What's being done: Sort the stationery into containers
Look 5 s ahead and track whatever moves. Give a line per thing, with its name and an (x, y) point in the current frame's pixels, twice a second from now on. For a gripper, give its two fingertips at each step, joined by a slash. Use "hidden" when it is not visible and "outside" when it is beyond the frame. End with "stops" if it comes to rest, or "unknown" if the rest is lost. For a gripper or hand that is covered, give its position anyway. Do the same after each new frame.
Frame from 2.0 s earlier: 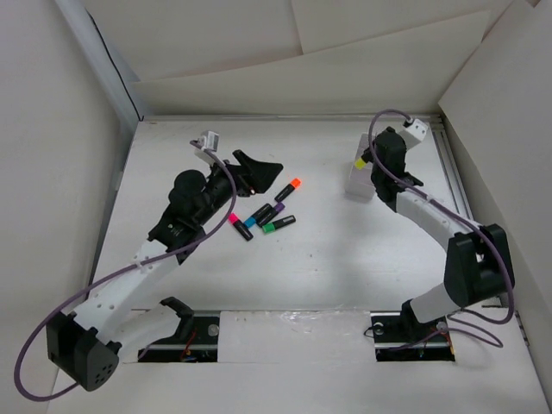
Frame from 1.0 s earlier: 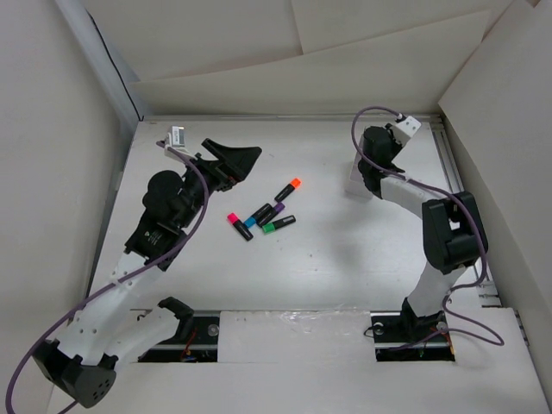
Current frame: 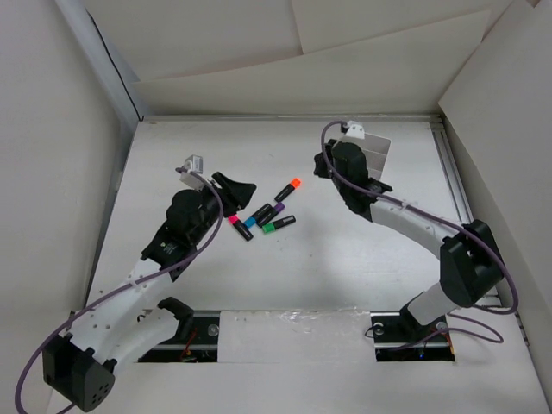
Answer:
pink highlighter: (240, 227) (240, 227) (240, 227) (240, 227) (241, 228) (242, 223) (258, 202) (297, 163) (297, 171) (292, 177) (287, 182)
robot's left gripper: (244, 189)/(254, 185) (217, 206)/(227, 199) (187, 207)/(195, 198) (187, 208)/(195, 199) (189, 207)/(197, 200) (189, 208)/(197, 200) (202, 205)/(211, 199) (259, 204)/(277, 204) (273, 190)/(292, 193) (281, 189)/(291, 191) (284, 189)/(290, 190)
robot's right gripper: (316, 156)/(316, 156) (257, 224)/(257, 224) (225, 207)/(238, 202) (227, 214)/(240, 209) (227, 216)/(235, 213) (228, 216)/(234, 214) (251, 163)/(258, 162) (296, 141)/(302, 143) (294, 145)/(299, 146) (282, 156)/(288, 157) (278, 160)/(284, 161)

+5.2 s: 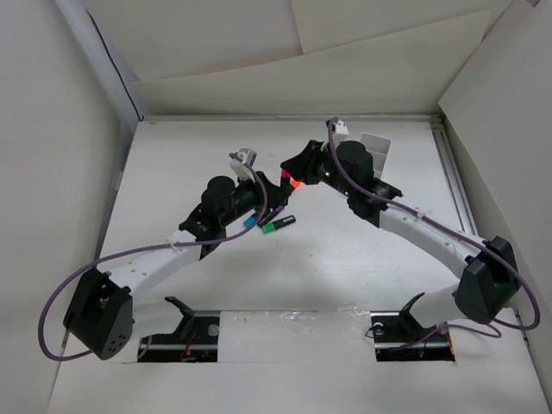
pink highlighter: (285, 185) (286, 187) (285, 186) (285, 186) (285, 187) (285, 188) (299, 180) (349, 152) hidden hidden hidden
robot's left gripper: (285, 189)/(289, 190) (291, 194)/(294, 195) (283, 190)/(287, 191) (284, 191)/(287, 193) (284, 191)/(288, 194) (283, 191)/(288, 194) (270, 181)/(294, 195) (256, 182)/(282, 188) (253, 189)/(279, 192) (253, 189)/(279, 191) (257, 192)/(269, 191)
robot's right gripper: (281, 165)/(286, 165) (290, 170)/(295, 170) (283, 181)/(302, 178) (277, 173)/(296, 171) (280, 173)/(289, 171) (281, 173)/(286, 172) (289, 170)/(294, 170) (356, 136)/(363, 139) (384, 142)/(391, 146) (374, 143)/(394, 155) (369, 152)/(369, 152)

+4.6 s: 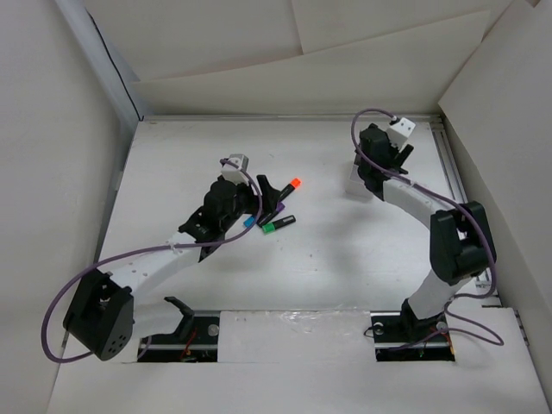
orange highlighter: (287, 190) (287, 190) (287, 189) (288, 188) (288, 187) (287, 179) (290, 172) (296, 180) (299, 182) (303, 183) (341, 167)
robot's left gripper: (253, 190)/(279, 192) (257, 193)/(266, 193) (269, 184)/(283, 185) (271, 195)/(287, 198) (276, 195)/(286, 197) (280, 191)/(286, 193) (279, 179)/(285, 181) (287, 195)/(293, 197) (293, 194)/(299, 197) (294, 196)/(300, 200) (287, 192)/(306, 202)
robot's right gripper: (372, 142)/(394, 156) (364, 156)/(364, 156) (346, 177)/(356, 181) (343, 183)/(355, 186) (344, 183)/(356, 186) (335, 184)/(352, 188) (330, 182)/(350, 187) (307, 180)/(325, 180) (296, 184)/(310, 185) (298, 177)/(302, 178) (317, 160)/(320, 161)

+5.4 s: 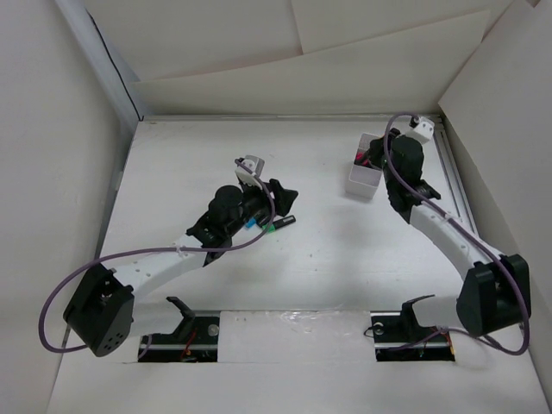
robot's left gripper: (275, 184)/(297, 191) (269, 186)/(291, 190) (268, 189)/(290, 193) (263, 190)/(286, 193) (260, 202)/(270, 202) (291, 229)/(302, 232) (279, 224)/(295, 228) (250, 208)/(265, 207) (249, 212)/(265, 212) (247, 215)/(262, 216) (248, 217)/(261, 217)
robot's right gripper: (373, 141)/(377, 143) (384, 151)/(388, 154) (385, 148)/(389, 151) (377, 136)/(396, 148) (355, 164)/(355, 164) (334, 179)/(337, 180) (324, 189)/(331, 190) (342, 191)/(343, 191) stops

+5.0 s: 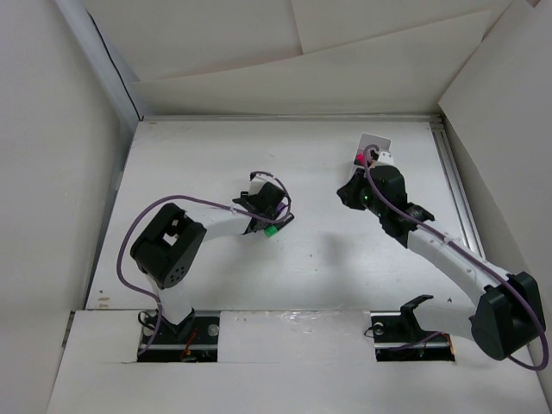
blue highlighter: hidden hidden hidden (277, 189) (294, 184) (312, 177) (333, 169) (367, 163) hidden hidden hidden
robot's left gripper: (249, 217)/(261, 217) (251, 216)/(259, 217) (251, 194)/(259, 193) (273, 196)/(280, 197) (283, 198)/(290, 201) (280, 197)/(297, 205) (276, 197)/(300, 208) (270, 201)/(296, 210) (268, 205)/(290, 208) (267, 207)/(286, 210) (268, 208)/(281, 210)
robot's right gripper: (337, 191)/(340, 191) (333, 189)/(346, 192) (336, 173)/(350, 176) (304, 172)/(324, 171) (281, 184)/(292, 184) (285, 180)/(288, 180) (341, 149)/(343, 150) (375, 149)/(378, 151) (383, 154)/(386, 156) (380, 153)/(388, 158) (373, 148)/(385, 155)

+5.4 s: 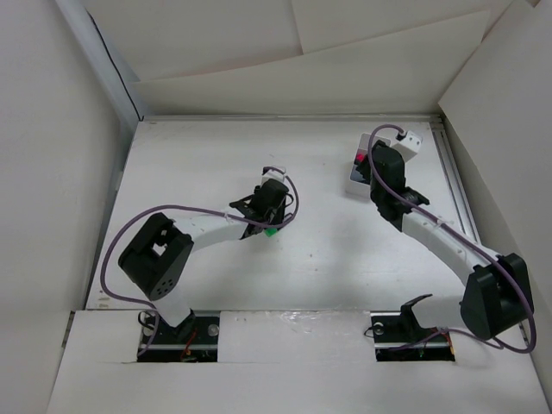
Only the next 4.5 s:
purple highlighter: hidden hidden hidden hidden (278, 200) (285, 206) (291, 200) (321, 175) (366, 176) hidden
robot's left gripper: (269, 211)/(279, 212) (264, 215)/(278, 217) (266, 216)/(277, 218) (266, 209)/(274, 210) (277, 201)/(285, 203) (283, 204)/(290, 206) (282, 203)/(291, 206) (274, 198)/(299, 207) (276, 207)/(299, 215) (277, 208)/(298, 215)
robot's right gripper: (366, 156)/(377, 162) (361, 158)/(373, 163) (359, 158)/(370, 164) (335, 162)/(355, 168) (298, 180)/(316, 180) (283, 189)/(294, 189) (286, 187)/(289, 187) (320, 162)/(323, 162) (383, 159)/(386, 161) (385, 160)/(388, 162)

